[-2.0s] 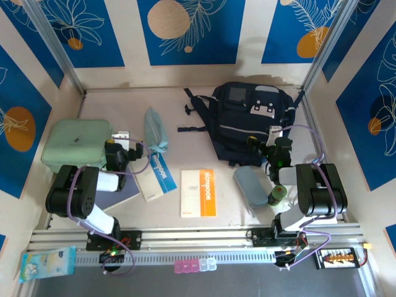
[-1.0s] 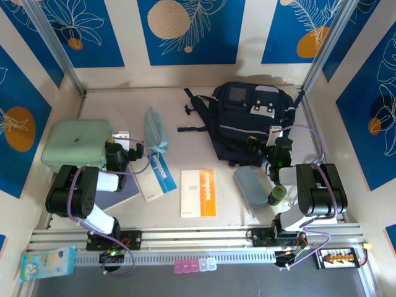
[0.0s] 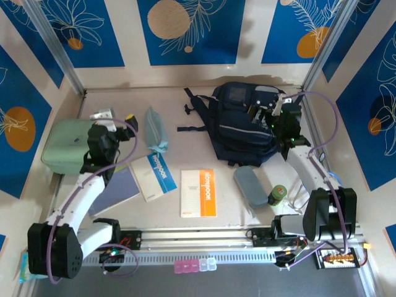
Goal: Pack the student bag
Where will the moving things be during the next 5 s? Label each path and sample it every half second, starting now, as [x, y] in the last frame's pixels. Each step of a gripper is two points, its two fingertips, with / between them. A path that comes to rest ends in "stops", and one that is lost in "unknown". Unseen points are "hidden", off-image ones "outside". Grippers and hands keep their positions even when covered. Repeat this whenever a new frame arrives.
navy backpack: [247, 122] [247, 122] [243, 123] [225, 118] stops
robot's left gripper: [108, 120]/[131, 117] [155, 126]/[174, 123] [169, 130]/[186, 128] [171, 134]/[188, 132] [202, 142]/[217, 140] [200, 142]/[215, 139] [189, 136]/[205, 134] [183, 132]/[200, 131] [185, 138]/[203, 138] [191, 143]/[208, 143] [191, 144]/[209, 144]
robot's right gripper: [254, 109]/[275, 113] [250, 115]/[265, 125] [239, 124]/[254, 134] [207, 121]/[221, 129] [248, 104]/[262, 116] [260, 124]/[266, 130] [256, 144]/[258, 148] [244, 148]/[249, 157] [241, 148]/[244, 154] [241, 146]/[246, 156] [240, 142]/[244, 152]

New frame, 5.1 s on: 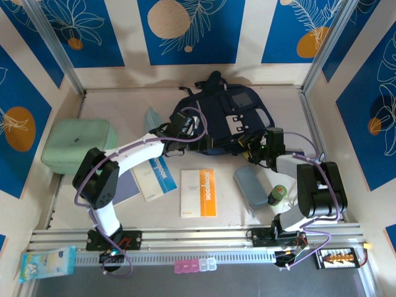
navy backpack: [223, 118] [218, 115] [214, 114] [209, 113] [207, 112] [207, 112] [207, 113] [207, 113] [207, 113] [208, 113] [218, 113]
robot's left gripper: [191, 144]/[209, 144] [196, 153]/[212, 154] [212, 143]/[223, 145] [212, 130]/[221, 132] [210, 125]/[216, 126] [211, 126]/[215, 127] [212, 130]/[212, 130] [188, 139]/[188, 139] [186, 140]/[189, 141] [189, 141]/[189, 141] [195, 143]/[195, 143]
robot's right gripper: [240, 141]/[244, 151] [234, 143]/[235, 144] [226, 127]/[226, 127] [222, 117]/[222, 118] [221, 117]/[222, 118] [221, 118]/[222, 118] [223, 120]/[223, 121] [224, 125]/[224, 125] [224, 124]/[224, 124] [226, 124]/[226, 125] [247, 126]/[248, 127]

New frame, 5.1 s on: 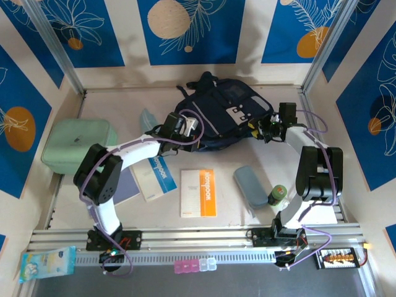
robot's left gripper: [197, 143]/[197, 143] [199, 147]/[203, 148] [201, 154]/[206, 157] [199, 150]/[206, 154] [201, 151]/[206, 153] [203, 152]/[204, 152] [207, 153]/[207, 153] [202, 150]/[208, 152] [202, 152]/[207, 155] [202, 150]/[207, 153] [204, 151]/[204, 151]
robot's right gripper: [250, 125]/[252, 131] [247, 126]/[253, 137] [239, 133]/[245, 143] [239, 134]/[244, 145] [238, 134]/[244, 145] [237, 134]/[243, 145] [229, 142]/[235, 154] [223, 141]/[228, 152] [224, 145]/[226, 148] [224, 143]/[225, 145] [225, 142]/[226, 144]

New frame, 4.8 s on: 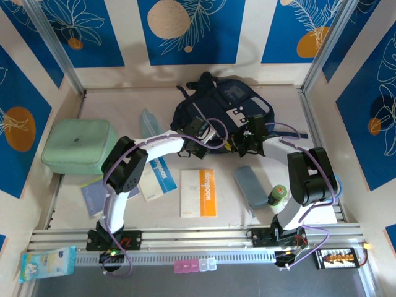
navy backpack: [221, 114] [220, 114] [222, 115] [226, 117] [229, 117] [225, 117] [228, 121] [229, 124] [219, 127] [205, 128] [212, 124]
light blue fabric pouch: [152, 132] [152, 132] [152, 132] [152, 132] [152, 132] [152, 132] [152, 132] [152, 132] [152, 132] [146, 136] [145, 136]
robot's left gripper: [203, 151]/[205, 152] [200, 152]/[200, 152] [194, 147]/[194, 147] [211, 149]/[211, 149] [213, 154]/[213, 154] [218, 150]/[218, 150] [227, 157]/[227, 157] [216, 158]/[216, 158] [197, 164]/[197, 164] [196, 163]/[196, 163] [198, 152]/[198, 152]
robot's right gripper: [225, 142]/[226, 144] [229, 142]/[230, 144] [236, 139]/[237, 142] [236, 139]/[242, 151] [239, 136]/[244, 144] [242, 134]/[248, 145] [233, 144]/[239, 155] [238, 154]/[239, 155] [226, 157]/[226, 158] [233, 150]/[234, 150] [251, 136]/[257, 140]

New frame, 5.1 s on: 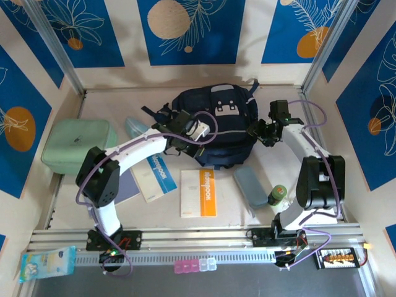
navy backpack: [214, 124] [215, 123] [217, 123] [218, 122] [219, 122] [221, 119] [222, 117] [216, 115] stops
robot's left gripper: [200, 151]/[200, 151] [215, 151]/[215, 151] [216, 153]/[216, 153] [216, 153]/[216, 153] [202, 154]/[202, 154] [190, 138]/[190, 138] [183, 129]/[183, 129] [171, 115]/[183, 116] [163, 149]/[179, 146] [172, 179]/[191, 176] [177, 187]/[189, 185]
robot's right gripper: [251, 133]/[259, 139] [239, 143]/[249, 156] [234, 146]/[243, 163] [233, 149]/[237, 156] [240, 153]/[241, 154] [239, 149]/[239, 150] [235, 147]/[235, 148] [217, 139]/[221, 144] [210, 151]/[220, 157] [206, 180]/[214, 182] [207, 182]/[215, 184]

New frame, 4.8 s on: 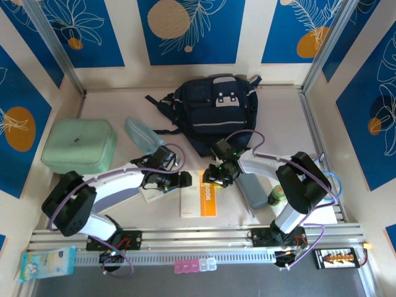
orange and white notebook: [198, 193] [198, 193] [198, 193] [198, 193] [198, 193] [198, 193] [199, 192] [200, 191] [200, 187] [199, 170] [198, 154]
robot's left gripper: [174, 186]/[189, 184] [180, 186]/[189, 185] [176, 186]/[188, 185] [178, 183]/[188, 182] [179, 187]/[187, 187] [181, 187]/[188, 186] [182, 187]/[190, 186] [190, 183]/[197, 181] [196, 182]/[203, 180] [193, 179]/[194, 178] [190, 159]/[190, 159]
robot's right gripper: [207, 182]/[215, 184] [207, 183]/[215, 185] [208, 182]/[215, 185] [208, 182]/[216, 185] [209, 183]/[216, 185] [209, 183]/[216, 185] [209, 183]/[215, 185] [209, 183]/[216, 185] [210, 183]/[215, 185] [210, 182]/[216, 184] [219, 156]/[231, 161]

